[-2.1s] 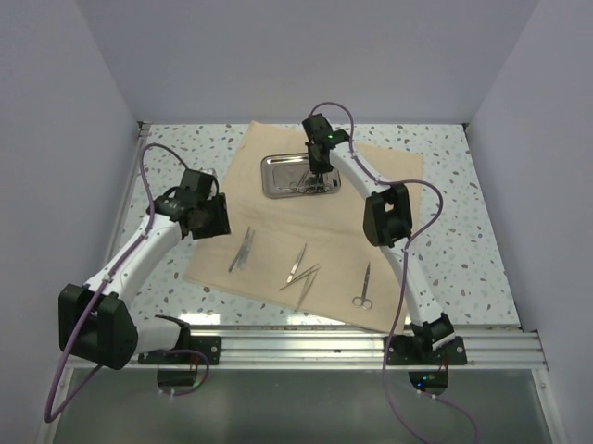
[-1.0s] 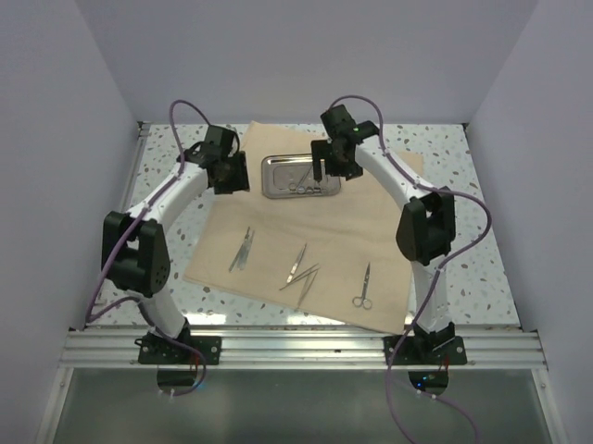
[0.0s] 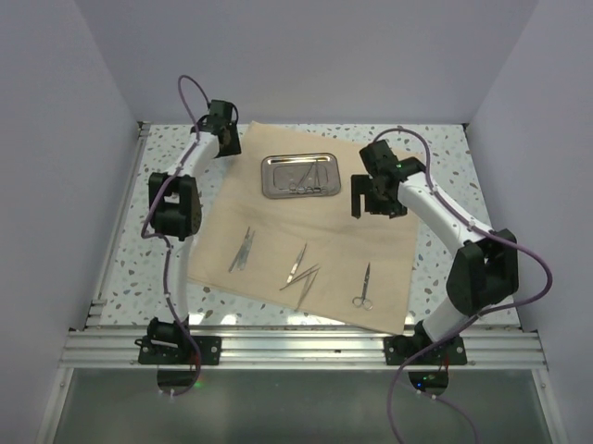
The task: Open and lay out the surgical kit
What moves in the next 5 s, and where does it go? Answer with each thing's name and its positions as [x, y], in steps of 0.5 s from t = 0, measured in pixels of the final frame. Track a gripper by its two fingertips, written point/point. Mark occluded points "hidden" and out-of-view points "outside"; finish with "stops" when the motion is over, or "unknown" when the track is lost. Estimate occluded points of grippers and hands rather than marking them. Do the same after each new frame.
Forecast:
steel scissors: [364, 288] [364, 288] [366, 288] [375, 280] [380, 273] [376, 272] stops
steel scalpel handle: [239, 250] [239, 250] [240, 251] [246, 255] [249, 260] [245, 259] stops
steel scalpel handle: [246, 251] [246, 251] [247, 251] [253, 256] [256, 260] [253, 259] stops
shiny steel tweezers: [296, 264] [296, 264] [298, 264] [305, 263] [309, 263] [305, 262] stops
thin steel tweezers: [300, 277] [300, 277] [302, 277] [310, 276] [316, 276] [312, 275] stops
thin steel tweezers: [307, 290] [307, 290] [308, 290] [318, 287] [325, 286] [321, 285] stops
robot's left gripper: [221, 156]/[235, 154] [231, 167]/[237, 166] [234, 174]/[234, 174] [230, 185]/[230, 185] [218, 192]/[218, 192] [221, 175]/[221, 175] [238, 151]/[253, 148] [286, 170]/[297, 171] [282, 192]/[289, 193] [285, 183]/[292, 184] [287, 185]/[294, 186]
robot's right gripper: [359, 216]/[390, 216] [387, 201]/[413, 212] [404, 206]/[426, 219] [409, 204]/[409, 204] [404, 192]/[404, 192] [393, 197]/[416, 212] [404, 193]/[430, 208] [409, 218]/[437, 234] [409, 228]/[437, 243] stops

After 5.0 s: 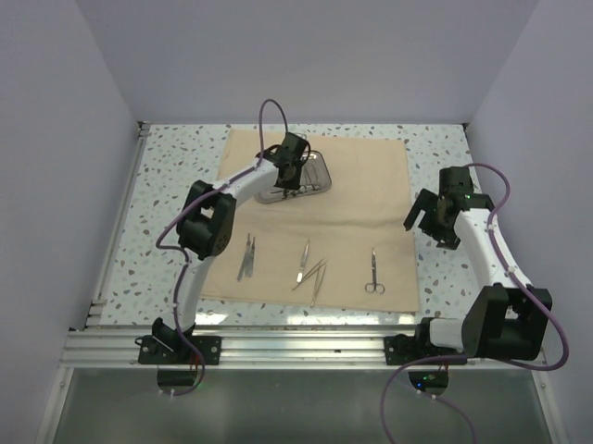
steel scissors: [293, 180] [293, 180] [293, 180] [294, 179] [294, 174] hidden hidden [359, 282] stops
robot's left gripper: [287, 186]/[294, 187] [290, 191]/[293, 192] [291, 192]/[291, 192] [293, 191]/[293, 191] [290, 180]/[290, 180] [315, 201]/[315, 201] [360, 269]/[360, 269] [359, 288]/[360, 288] [357, 261]/[373, 263] [300, 168]/[313, 167] [299, 186]/[312, 187]
robot's right gripper: [409, 229]/[437, 244] [409, 229]/[438, 244] [410, 229]/[439, 244] [411, 225]/[440, 240] [410, 208]/[438, 225] [413, 203]/[439, 226] [423, 223]/[450, 250] [422, 235]/[451, 261] [421, 235]/[450, 260] [420, 209]/[450, 234] [415, 202]/[446, 224]

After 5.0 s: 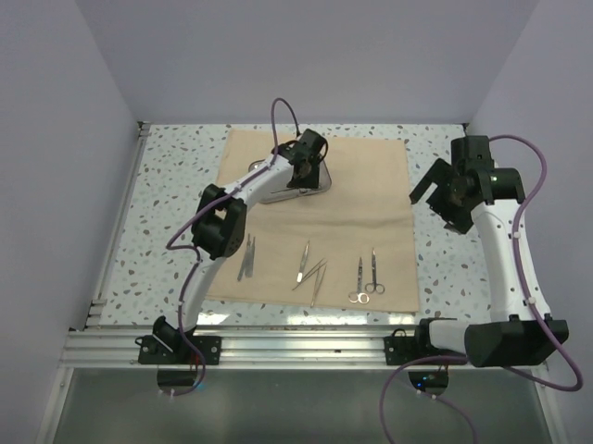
ring-handled steel forceps: [307, 178] [307, 178] [307, 178] [307, 178] [306, 178] [303, 175] [308, 185] [327, 226] [329, 248] [326, 245] [330, 243]
robot's left gripper: [299, 186]/[312, 187] [303, 187]/[316, 187] [303, 186]/[310, 186] [302, 189]/[303, 189] [305, 189]/[305, 189] [307, 190]/[307, 190] [309, 186]/[309, 186] [344, 261]/[344, 261] [328, 247]/[336, 249] [314, 236]/[324, 237] [322, 229]/[332, 230]

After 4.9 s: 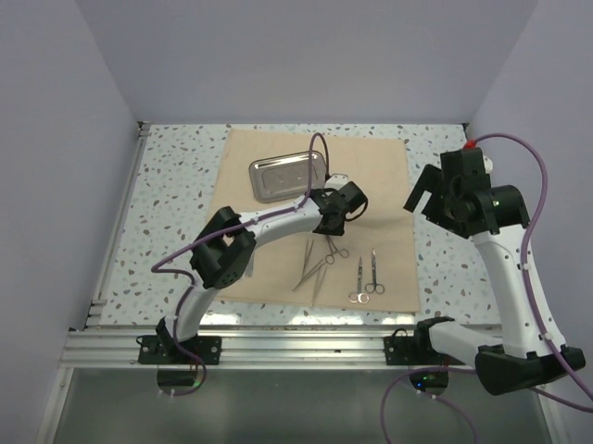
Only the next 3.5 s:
ring-handled steel forceps: [330, 243] [330, 243] [332, 242] [350, 251] [358, 271] [357, 277] stops
robot's left gripper: [322, 229]/[332, 230] [327, 232]/[334, 232] [332, 231]/[332, 231] [348, 228]/[348, 228] [357, 266]/[358, 266] [353, 256]/[372, 258] [263, 200]/[287, 205] [198, 197]/[234, 199]
robot's right gripper: [411, 207]/[446, 224] [405, 208]/[441, 222] [401, 209]/[439, 220] [409, 205]/[448, 217] [418, 216]/[457, 229] [420, 217]/[459, 231] [397, 205]/[435, 213] [392, 202]/[428, 209]

